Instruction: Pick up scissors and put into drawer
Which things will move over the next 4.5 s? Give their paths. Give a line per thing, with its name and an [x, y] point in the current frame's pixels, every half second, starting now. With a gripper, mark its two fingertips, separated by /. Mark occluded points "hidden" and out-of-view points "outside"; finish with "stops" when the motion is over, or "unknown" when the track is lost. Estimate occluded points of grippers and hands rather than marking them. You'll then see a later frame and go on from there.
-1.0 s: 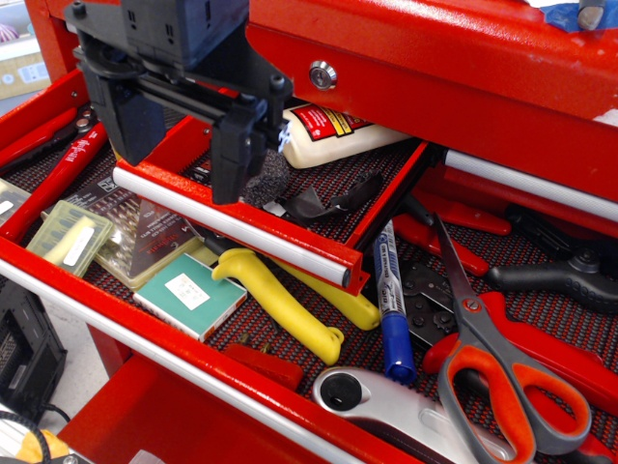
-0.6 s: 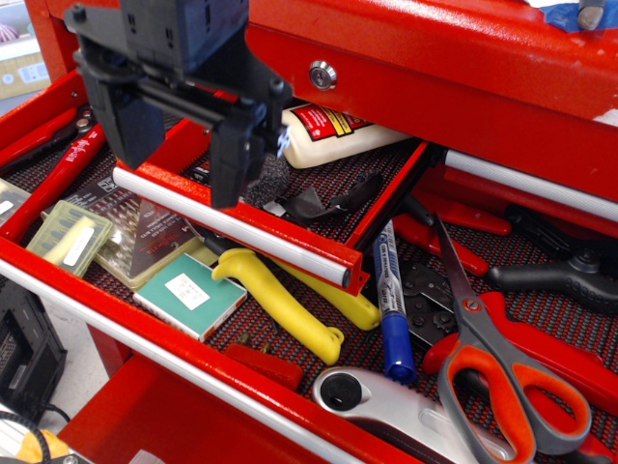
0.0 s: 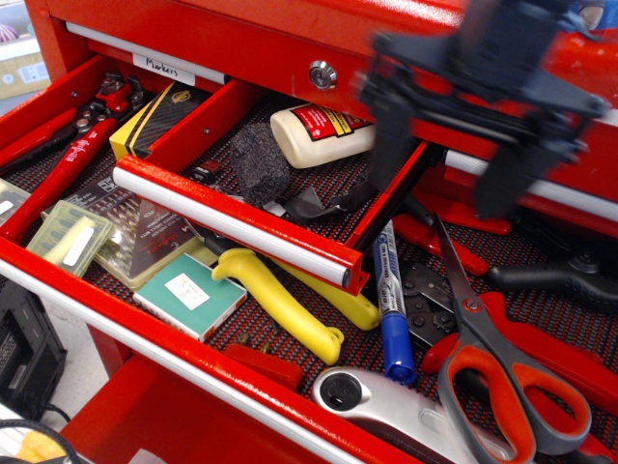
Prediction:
scissors with gray and orange handles: [500, 369] [500, 369] [500, 369] [500, 369] [498, 369] [509, 391] [548, 358] [514, 301] [432, 196] [329, 199]
black robot gripper: [380, 187]/[490, 216] [440, 263]/[542, 285] [450, 320]/[543, 337] [441, 331]/[526, 343] [447, 329]/[504, 334] [467, 345]/[520, 355] [492, 315]/[548, 325] [436, 247]/[487, 248] [354, 158]/[396, 160] [267, 174]/[306, 171]

